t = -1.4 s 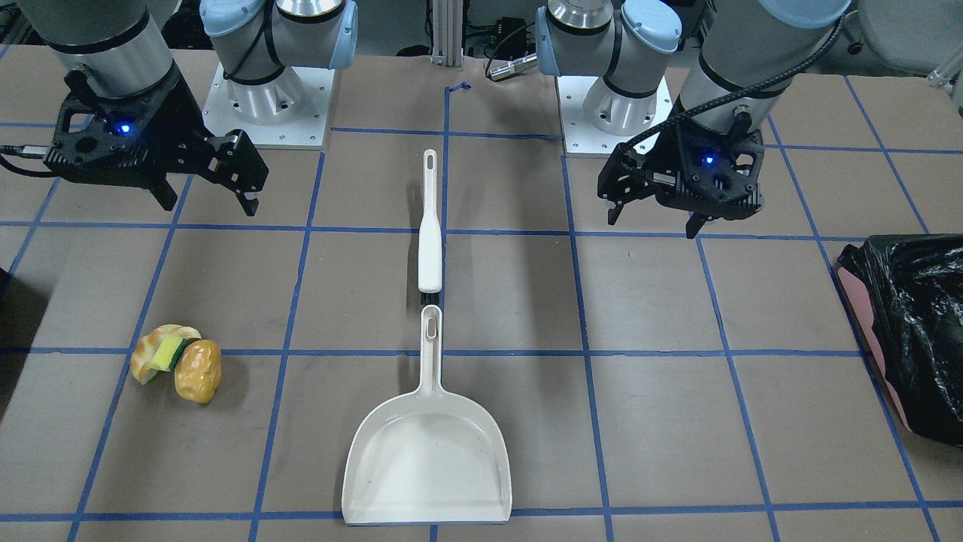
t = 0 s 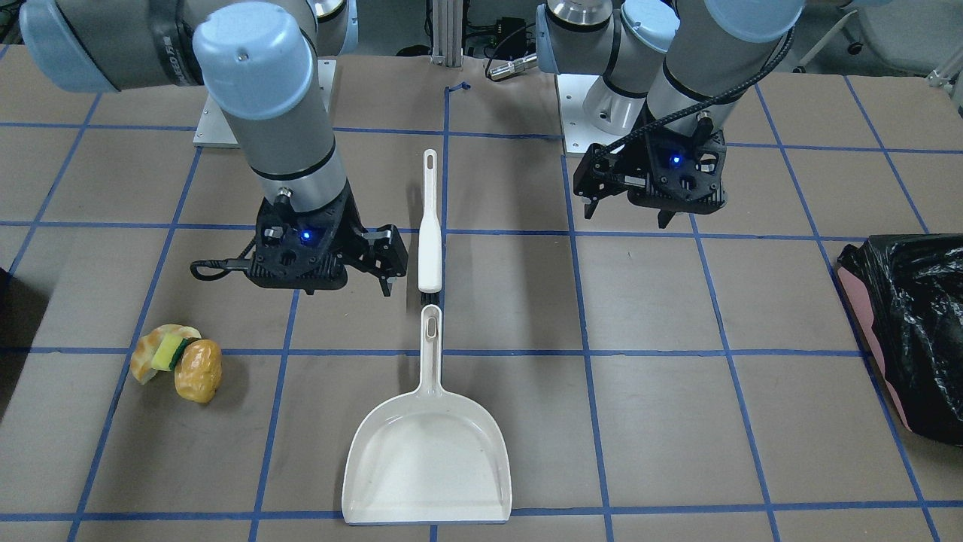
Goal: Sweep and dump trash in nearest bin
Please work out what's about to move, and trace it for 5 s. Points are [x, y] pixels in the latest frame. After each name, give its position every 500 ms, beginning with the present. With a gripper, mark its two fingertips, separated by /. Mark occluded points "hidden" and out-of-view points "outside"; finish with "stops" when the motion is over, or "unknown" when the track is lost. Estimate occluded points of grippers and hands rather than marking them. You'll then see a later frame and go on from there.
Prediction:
robot's left gripper: [658, 223]/[590, 215] [645, 209]/[582, 199] [620, 192]/[561, 181] [571, 181]/[514, 170] [521, 184]/[468, 175] [497, 182]/[445, 175] [477, 186]/[427, 180] [462, 184]/[414, 179] [458, 189]/[415, 185] [450, 192]/[419, 189] [443, 191]/[422, 190]
robot's right gripper: [386, 293]/[317, 291] [437, 353]/[369, 354] [447, 350]/[386, 351] [460, 348]/[403, 351] [459, 346]/[407, 349] [451, 344]/[406, 346] [447, 343]/[412, 345] [442, 342]/[416, 343] [434, 345]/[424, 346] [431, 344]/[422, 344] [445, 343]/[408, 343]

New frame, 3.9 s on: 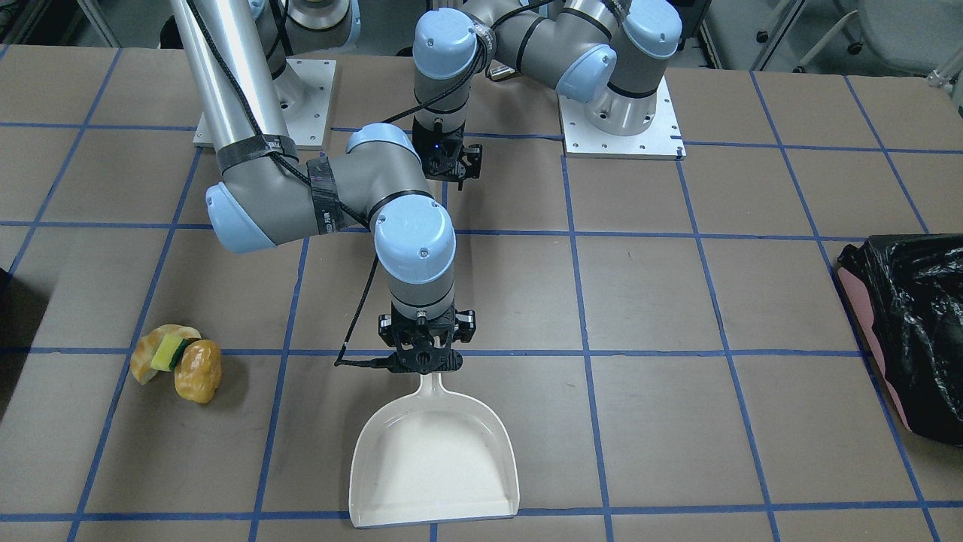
white dustpan: [432, 449] [432, 449] [432, 450] [432, 450] [432, 450] [409, 457] [382, 464] [354, 472] [293, 459] [220, 439] [148, 419]
white hand brush: hidden hidden [435, 232] [440, 230] [445, 229] [467, 234] [494, 240] [520, 247] [509, 276] [484, 313] [460, 350]
robot's left gripper: [459, 188]/[414, 183] [454, 191]/[416, 188] [445, 191]/[421, 190] [441, 190]/[427, 189] [449, 178]/[435, 178] [463, 162]/[449, 162] [485, 165]/[470, 165] [512, 175]/[497, 177] [533, 205]/[518, 209] [510, 248]/[494, 254] [444, 281]/[428, 286]
robot's right gripper: [435, 345]/[423, 345] [430, 345]/[423, 345] [444, 343]/[409, 343] [446, 345]/[408, 346] [443, 347]/[412, 347] [441, 347]/[416, 348] [436, 349]/[416, 349] [388, 353]/[364, 353] [264, 347]/[238, 351] [159, 348]/[131, 357] [73, 323]/[47, 338]

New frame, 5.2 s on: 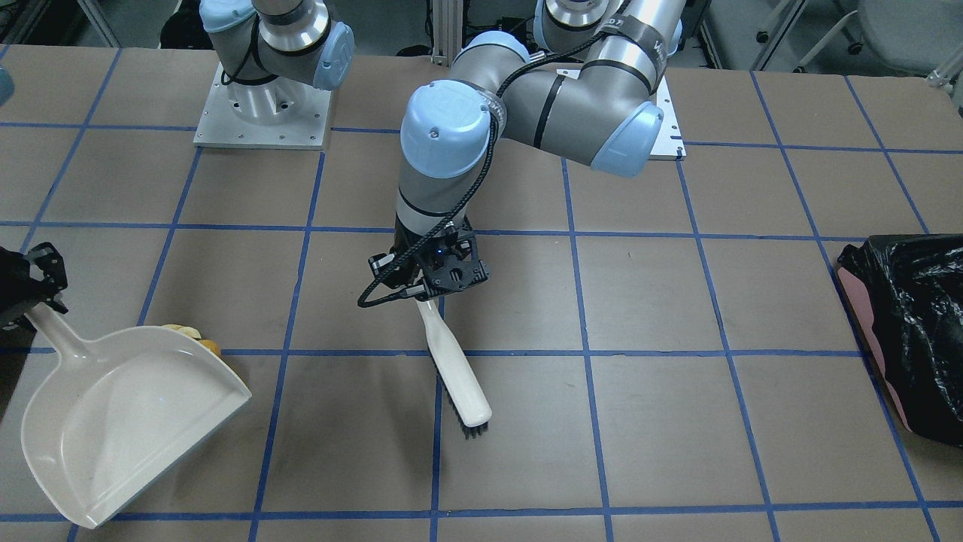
white dustpan: [125, 413] [95, 388] [65, 364] [46, 343] [63, 337] [75, 336] [84, 340] [86, 341] [89, 342] [95, 344] [107, 344]
white hand brush: [453, 361] [407, 359] [361, 356] [318, 352] [288, 341] [265, 340] [247, 349] [218, 349] [186, 347] [161, 341] [147, 327]
pale croissant: [159, 349] [159, 349] [159, 349] [160, 349] [162, 349] [165, 350] [170, 351] [156, 340] [139, 328] [126, 318] [121, 309]
yellow-green sponge: hidden hidden hidden [170, 352] [170, 352] [171, 350] [174, 346] [156, 348] [135, 350] [120, 351] [114, 351]
golden bread roll: [199, 370] [199, 370] [199, 370] [199, 370] [199, 370] [199, 370] [201, 370] [177, 378] [148, 386] [127, 391] [120, 389]
robot's left gripper: [425, 286]/[409, 292] [370, 290]/[354, 295] [334, 289]/[317, 293] [297, 284]/[280, 289] [261, 280]/[245, 285] [253, 277]/[237, 281] [237, 286]/[220, 291] [224, 296]/[207, 299] [205, 299]/[188, 299] [180, 281]/[162, 280] [167, 265]/[149, 263]
robot's right gripper: [57, 308]/[32, 324] outside outside outside outside outside outside outside outside outside outside

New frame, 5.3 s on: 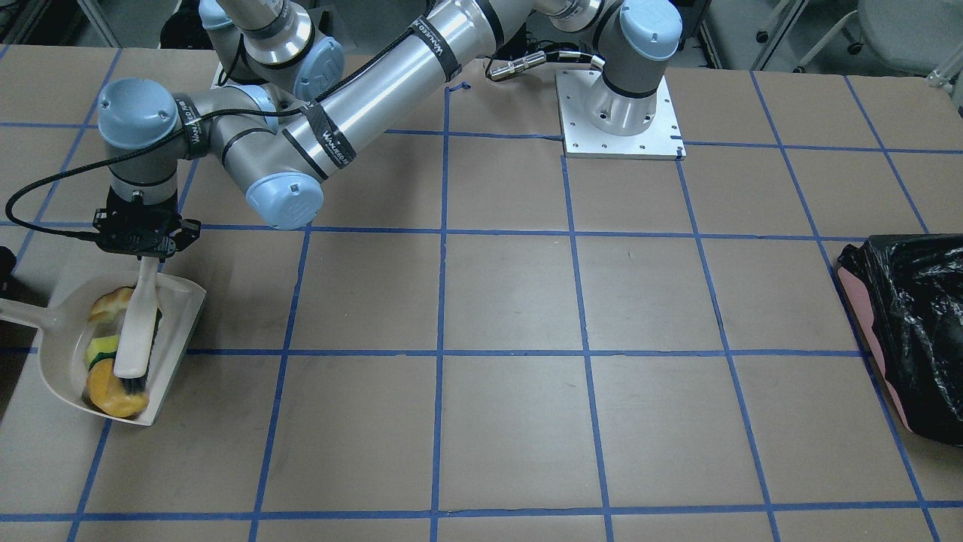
white dustpan: [114, 345] [119, 347] [120, 348] [113, 346] [80, 332] [47, 315] [14, 288] hidden hidden hidden hidden
white hand brush: [138, 319] [135, 311] [173, 314] [246, 325] [350, 332] [431, 329] [447, 296] [447, 279] [443, 274] stops
pale croissant: [117, 304] [126, 311] [133, 312] [129, 307] [93, 291] [66, 280] hidden hidden hidden hidden hidden
yellow-green sponge: [110, 351] [103, 351] [103, 351] [98, 348] [55, 334] [24, 324] hidden hidden hidden hidden hidden
golden bread roll: [116, 388] [113, 391] [111, 393] [100, 393] [49, 384] [10, 378] hidden hidden hidden hidden hidden
robot's left gripper: [162, 261]/[143, 260] [156, 256]/[137, 254] [181, 240]/[162, 238] [250, 263]/[231, 265] [364, 280]/[345, 282] [448, 253]/[432, 253] [466, 224]/[450, 224] [459, 212]/[445, 211] stops
robot's right gripper: [5, 301]/outside [14, 304]/[2, 324] [13, 306]/[1, 326] [13, 307]/outside outside outside outside outside outside outside outside

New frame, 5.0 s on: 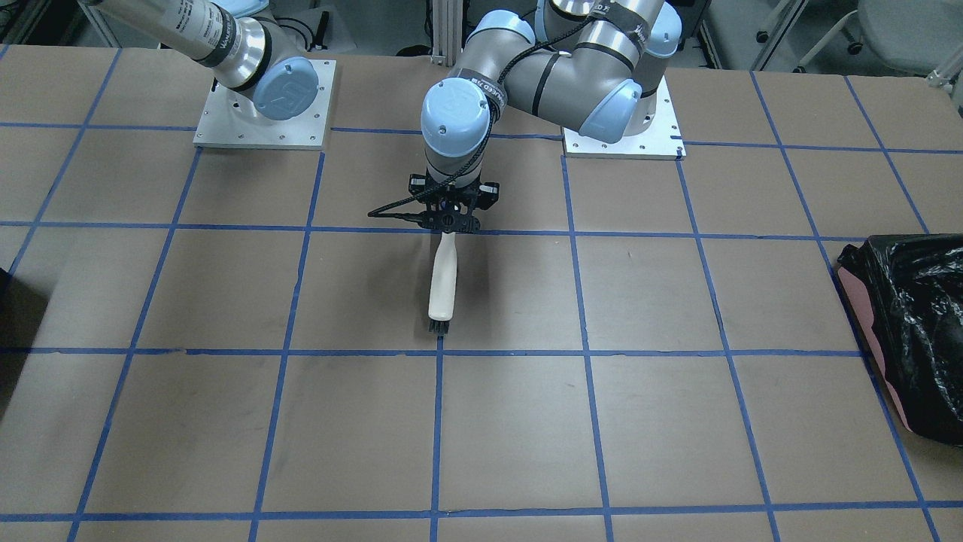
white dustpan: hidden hidden hidden hidden hidden hidden [10, 354] [81, 426] [170, 474] [278, 496] [386, 519]
robot's left gripper: [464, 211]/[445, 209] [469, 216]/[433, 212] [514, 243]/[453, 240] [689, 261]/[618, 264] [733, 234]/[664, 236] [724, 227]/[656, 228] [700, 222]/[630, 220] [697, 218]/[627, 215] stops
robot's right gripper: outside outside outside outside outside outside outside outside [156, 354]/[125, 365] [271, 405]/[243, 410] [387, 400]/[364, 403]

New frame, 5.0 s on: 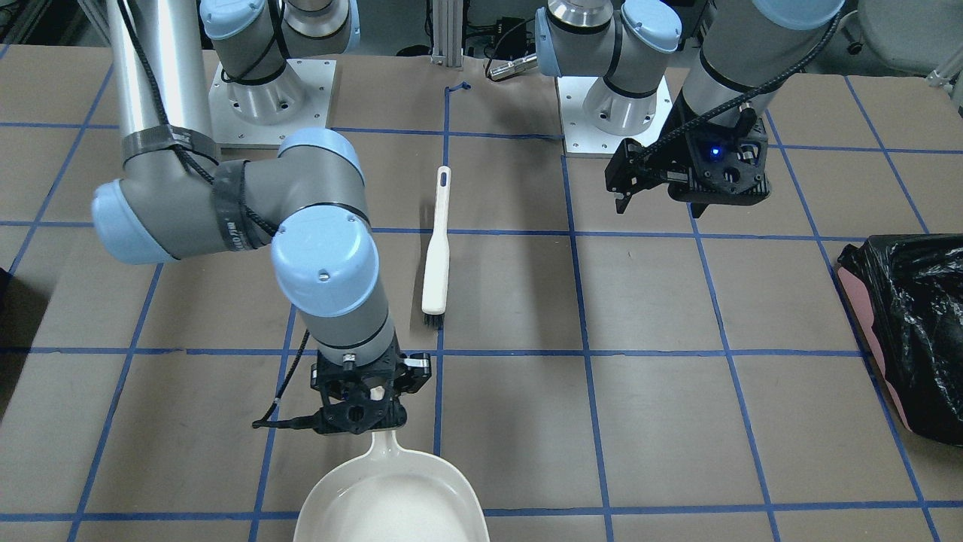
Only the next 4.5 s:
white dustpan: [390, 519] [416, 495] [433, 475] [431, 464] [429, 452] [427, 440] stops
robot's right gripper: [390, 399]/[366, 401] [421, 371]/[399, 374] [435, 369]/[414, 370] [436, 362]/[416, 363] [435, 349]/[415, 350] [432, 337]/[412, 338] [433, 336]/[413, 336] [435, 336]/[415, 336] [438, 335]/[414, 335] [445, 333]/[406, 334]

